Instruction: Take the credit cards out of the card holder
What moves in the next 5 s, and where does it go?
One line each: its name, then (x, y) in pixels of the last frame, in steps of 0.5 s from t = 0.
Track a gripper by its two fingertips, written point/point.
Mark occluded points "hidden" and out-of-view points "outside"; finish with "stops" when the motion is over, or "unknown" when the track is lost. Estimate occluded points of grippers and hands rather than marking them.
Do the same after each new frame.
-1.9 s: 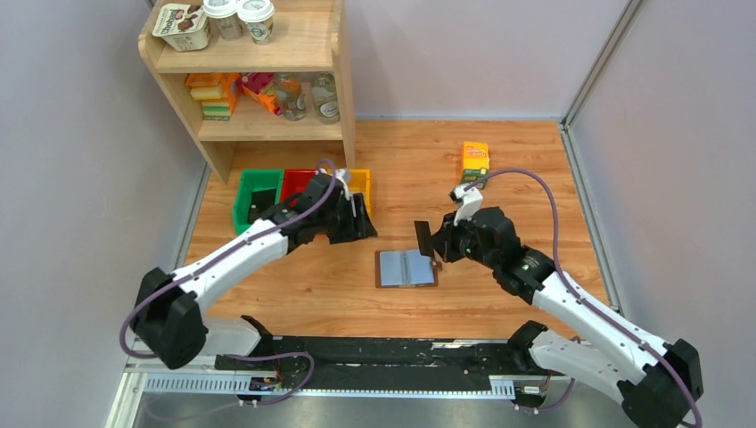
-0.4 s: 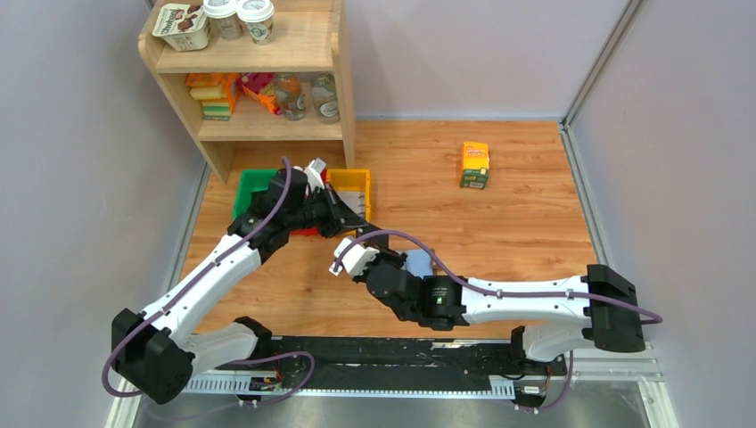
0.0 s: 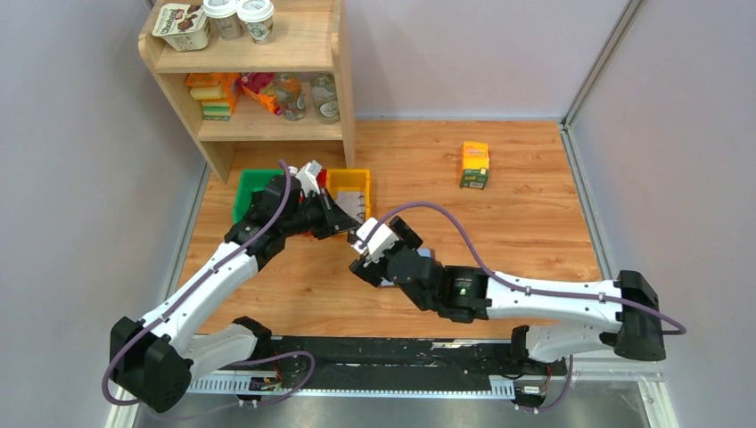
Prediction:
black credit card: (361, 233) (302, 213) (265, 204) (261, 202) stops
robot's left gripper: (357, 223)/(357, 223) (295, 200)/(295, 200) (245, 180)/(245, 180) (256, 192)/(258, 191) (238, 193)/(247, 189) (262, 180)/(273, 177) (327, 220)/(337, 219) (350, 246)/(360, 246) (371, 257)/(380, 257) (375, 266)/(383, 266) (374, 272)/(375, 272)
robot's right gripper: (364, 254)/(390, 227) (392, 250)/(423, 233) (393, 255)/(423, 239) (391, 257)/(421, 241) (393, 262)/(423, 246) (386, 274)/(416, 260) (384, 283)/(414, 270) (391, 278)/(411, 271) (396, 278)/(406, 275) (400, 276)/(409, 275) (427, 264)/(441, 263)

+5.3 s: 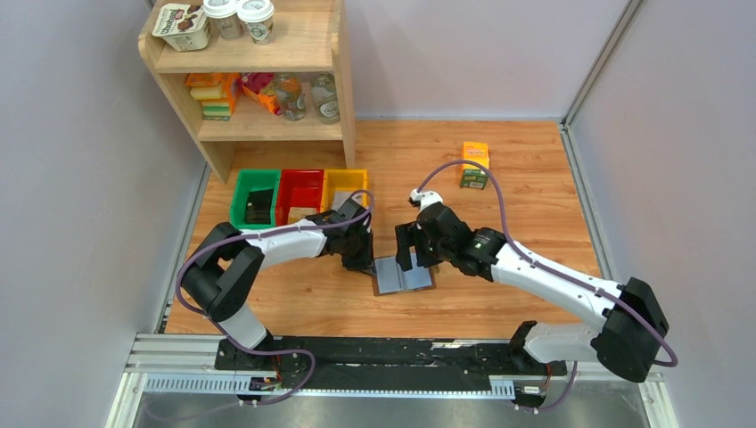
robot's right gripper: (399, 258)/(425, 250) (381, 278)/(411, 268) (383, 280)/(413, 270) (392, 274)/(408, 269) (419, 269)/(429, 268) (415, 260)/(441, 258) (379, 279)/(409, 268) (379, 280)/(408, 268) (384, 277)/(413, 266) stops

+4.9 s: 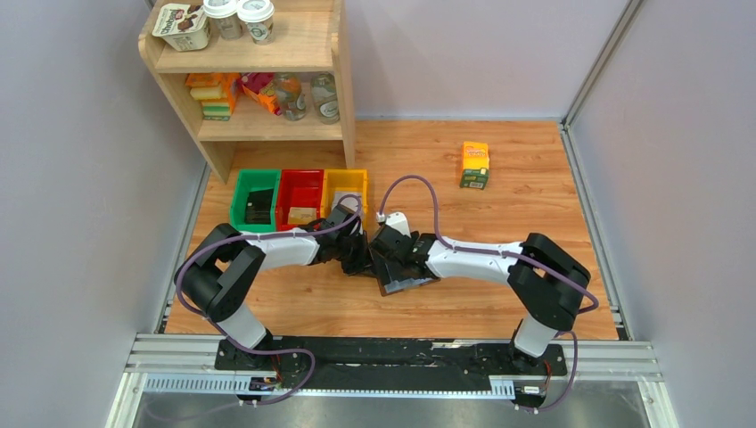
robot's right gripper: (388, 274)/(413, 266) (402, 269)/(427, 261) (422, 258)/(448, 253) (397, 254)/(414, 250) (392, 263)/(403, 262) (389, 265)/(399, 265) (388, 268)/(396, 267) (387, 268)/(392, 269) (384, 265)/(385, 265) (394, 266)/(394, 266) (398, 264)/(398, 264)

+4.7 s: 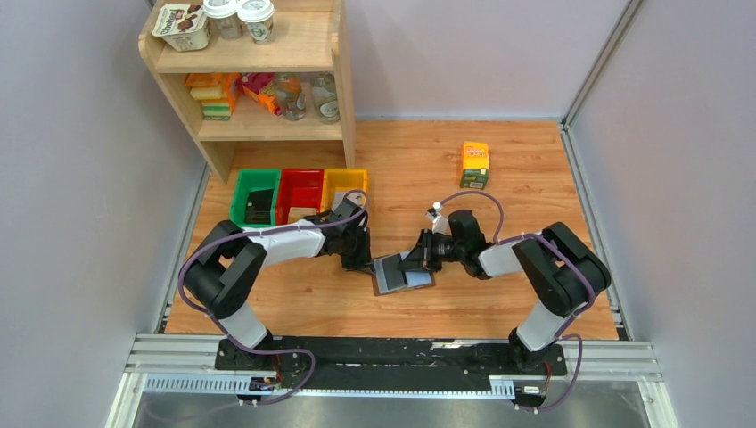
black credit card: (395, 271) (400, 268) (419, 256) hidden hidden (388, 245) (365, 237) (305, 216) (257, 203) stops
robot's left gripper: (374, 272)/(374, 272) (374, 273)/(374, 273) (374, 272)/(374, 272) (364, 225)/(382, 221) (368, 230)/(384, 221) (377, 232)/(385, 226) (378, 226)/(378, 226) (314, 206)/(314, 206) (246, 187)/(246, 187) (252, 188)/(252, 188) (251, 195)/(258, 192)
robot's right gripper: (398, 266)/(399, 266) (402, 263)/(402, 263) (425, 256)/(425, 256) (426, 240)/(426, 240) (400, 248)/(400, 248) (387, 244)/(387, 244) (375, 252)/(387, 240) (390, 246)/(422, 228) (400, 254)/(430, 239) stops

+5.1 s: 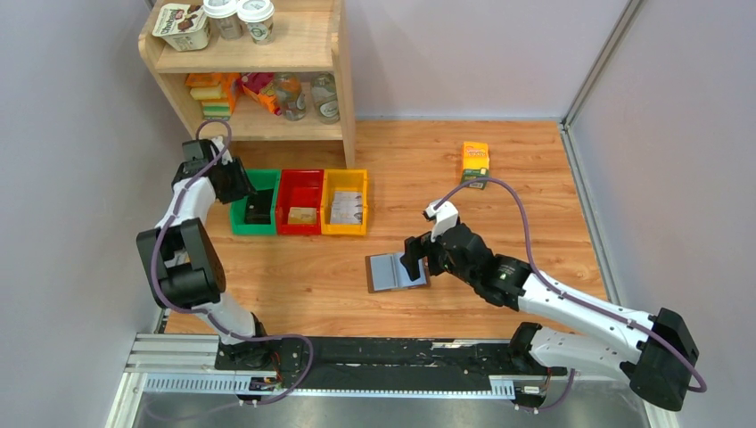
brown card holder: (397, 272) (397, 272) (397, 272) (398, 271) (399, 271) (399, 270) (400, 270) (420, 264) stops
black credit card: hidden hidden hidden hidden hidden (386, 270) (386, 270) (406, 263) stops
robot's left gripper: (243, 195)/(254, 191) (243, 184)/(264, 179) (308, 232)/(328, 233) (315, 246)/(334, 244) (329, 248)/(346, 246) (362, 259)/(370, 258) (384, 269)/(384, 269) (381, 269)/(381, 269) (388, 258)/(388, 258) (399, 260)/(399, 260) (397, 263)/(397, 263)
robot's right gripper: (402, 260)/(432, 244) (391, 268)/(421, 252) (376, 284)/(406, 268) (375, 286)/(404, 270) (386, 279)/(404, 271) (393, 275)/(406, 270) (405, 271)/(415, 270) (426, 264)/(442, 264) (424, 245)/(442, 244) (416, 260)/(429, 261) (408, 259)/(419, 261)

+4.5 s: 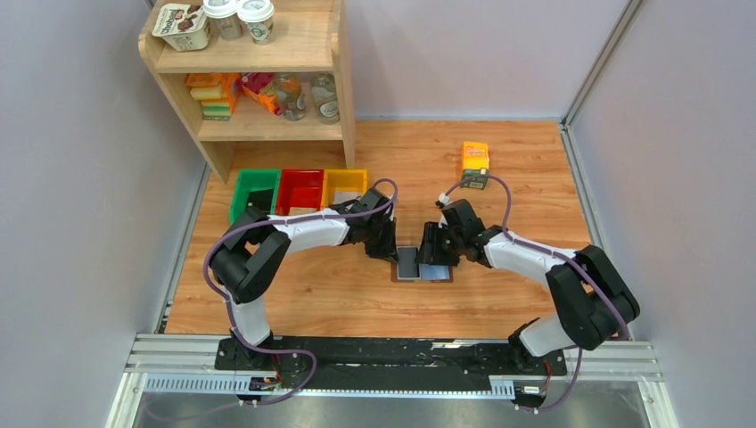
black credit card: (408, 262) (407, 262) (406, 262) (406, 262) (406, 262) (405, 262) (409, 260) (421, 257) (426, 251) hidden hidden
robot's left gripper: (398, 261)/(398, 261) (397, 264)/(397, 264) (396, 264)/(396, 264) (396, 264)/(396, 264) (396, 265)/(396, 265) (395, 265)/(395, 265) (394, 265)/(394, 265) (394, 265)/(394, 265) (383, 265)/(388, 265) (371, 222)/(387, 218) (378, 229)/(392, 220)
robot's right gripper: (415, 261)/(428, 262) (408, 259)/(419, 260) (408, 252)/(418, 253) (409, 257)/(418, 259) (405, 256)/(411, 257) (398, 260)/(402, 262) (404, 258)/(407, 259) (415, 255)/(416, 255) (428, 253)/(428, 253) (419, 243)/(419, 243) (404, 240)/(404, 240)

